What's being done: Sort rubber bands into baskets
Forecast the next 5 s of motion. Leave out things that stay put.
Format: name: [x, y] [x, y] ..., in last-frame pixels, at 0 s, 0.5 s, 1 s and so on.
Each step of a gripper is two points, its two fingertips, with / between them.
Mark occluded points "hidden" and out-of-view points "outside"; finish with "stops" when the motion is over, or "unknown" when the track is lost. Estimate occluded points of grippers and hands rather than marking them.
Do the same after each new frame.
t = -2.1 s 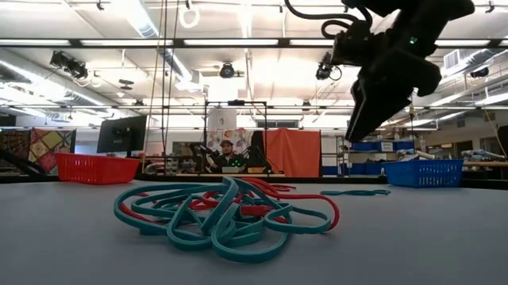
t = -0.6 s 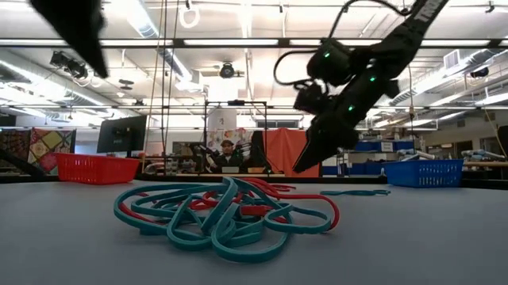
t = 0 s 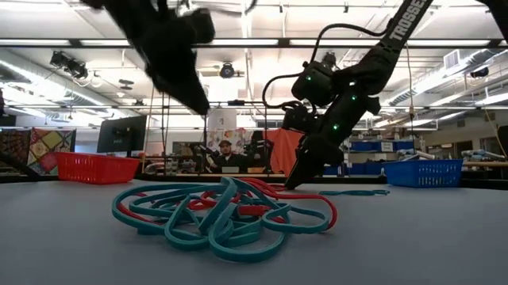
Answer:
red rubber band: [276, 188] [283, 182] [279, 172] [275, 162] [247, 156] [111, 163] hidden hidden hidden hidden hidden
robot's left gripper: [205, 116]/[208, 112] [228, 120]/[233, 113] [255, 121]/[261, 114] [267, 133]/[271, 128] [232, 140]/[232, 140] [126, 105]/[126, 104] outside outside outside outside outside
robot's right gripper: [290, 197]/[289, 196] [297, 167]/[297, 167] [279, 123]/[279, 123] [271, 112]/[271, 112] [287, 126]/[286, 128] [324, 154]/[320, 157] [325, 155]/[321, 158] [329, 155]/[324, 158] [327, 155]/[323, 158] [319, 149]/[317, 153] [403, 184]/[384, 189]

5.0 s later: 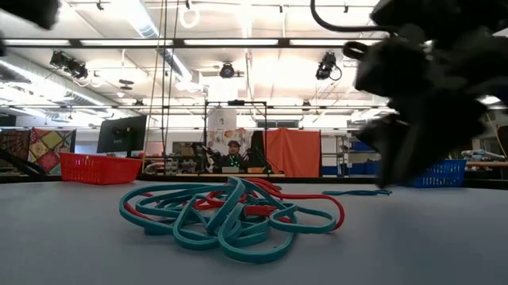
red rubber band: hidden hidden hidden hidden hidden [441, 169] [350, 135] [341, 127] [314, 112] [187, 89] hidden
robot's left gripper: outside [142, 96]/[140, 89] [259, 145]/[263, 144] [291, 143]/[295, 142] [299, 126]/[307, 118] [335, 82]/[345, 67] [340, 94]/[351, 82] [335, 105]/[336, 105] [289, 80]/[289, 80] [196, 51]/[196, 51] [49, 84]/[49, 84]
robot's right gripper: [403, 184]/[384, 189] outside outside outside outside [397, 122]/[397, 122] [336, 73]/[336, 73] [328, 68]/[328, 68] [323, 71]/[323, 72] [291, 59]/[292, 71] [258, 117]/[262, 131]

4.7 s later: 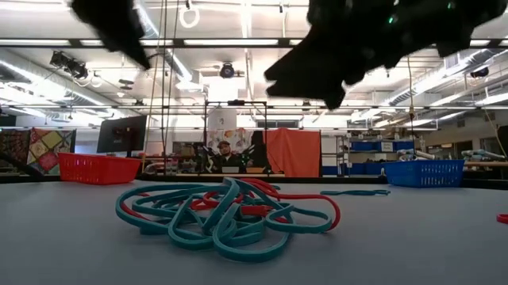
red rubber band: [203, 200] [203, 200] [203, 200] [203, 200] [203, 200] [203, 200] [203, 200] [204, 197] [206, 192] [214, 168] [217, 141]
pile of teal rubber bands: [222, 219] [222, 219] [222, 219] [222, 219] [222, 219] [222, 219] [222, 219] [222, 219] [222, 219] [226, 218] [234, 217]
robot's left gripper: [147, 68]/[147, 68] outside outside outside outside outside [36, 82]/[16, 66] [162, 100]/[153, 96] [196, 140]/[191, 143] [228, 129]/[225, 129] [236, 126]/[236, 126]
robot's right gripper: [266, 77]/[268, 93] [259, 120]/[264, 134] [264, 111]/[269, 128] [264, 114]/[269, 129] [264, 127]/[268, 137] [283, 134]/[278, 144] [288, 177]/[278, 176] [267, 192]/[259, 189] [261, 182]/[260, 181] [265, 92]/[265, 92] [267, 69]/[267, 69]

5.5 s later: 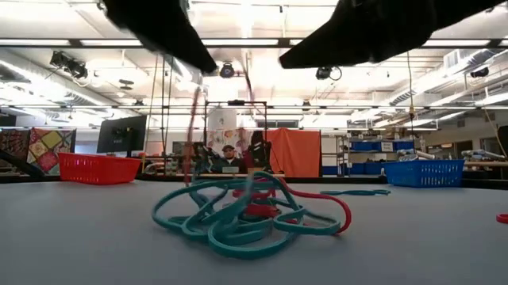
red rubber band: [216, 117] [163, 49] hidden hidden hidden hidden hidden hidden hidden hidden hidden
robot's left gripper: [213, 71]/[213, 71] outside outside outside outside outside outside [144, 49]/[121, 33] [229, 55]/[216, 41] [228, 56]/[215, 38] [234, 97]/[228, 82]
robot's right gripper: [283, 63]/[284, 64] [306, 103]/[309, 101] [310, 116]/[311, 114] [336, 150]/[333, 148] [431, 179]/[403, 178] outside/[504, 191] outside outside outside outside outside

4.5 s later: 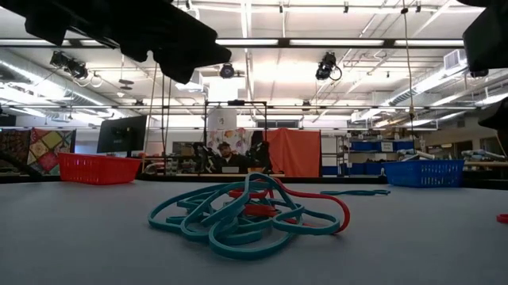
red rubber band: [504, 219] [504, 219] [504, 218] [498, 215] [455, 197] [343, 154] [311, 135] [271, 133] [146, 92] [58, 41] hidden
robot's left gripper: [228, 56]/[215, 38] [234, 97]/[228, 82] [251, 110]/[249, 97] [257, 91]/[255, 76] [258, 84]/[257, 66] [263, 74]/[260, 52] [286, 89]/[289, 75] [270, 93]/[270, 93] [151, 67]/[151, 67] outside outside
robot's right gripper: outside outside outside outside [451, 172]/[450, 172] [314, 80]/[314, 80] [292, 64]/[292, 64] [288, 63]/[287, 65] [303, 83]/[305, 83] [303, 86]/[305, 86] [302, 88]/[304, 89]

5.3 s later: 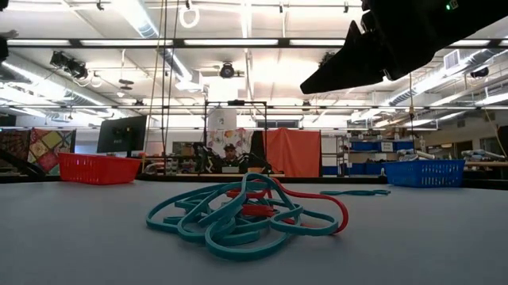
red rubber band: [287, 207] [287, 207] [287, 207] [287, 207] [285, 206] [282, 205] [280, 206] [280, 205] [280, 205] [280, 206] [274, 184]
robot's left gripper: outside outside outside outside [139, 53]/[122, 35] [180, 73]/[170, 58] [193, 77]/[185, 61] [199, 88]/[193, 75] [199, 93]/[194, 80] [201, 92]/[196, 78] [208, 106]/[201, 90]
robot's right gripper: [303, 90]/[305, 91] [311, 107]/[312, 107] [316, 138]/[308, 142] [277, 171]/[269, 170] [270, 187]/[262, 184] [263, 205]/[260, 204] [251, 125]/[251, 125] [264, 208]/[258, 202] [259, 171]/[253, 171] [259, 191]/[253, 188] [249, 162]/[249, 162]

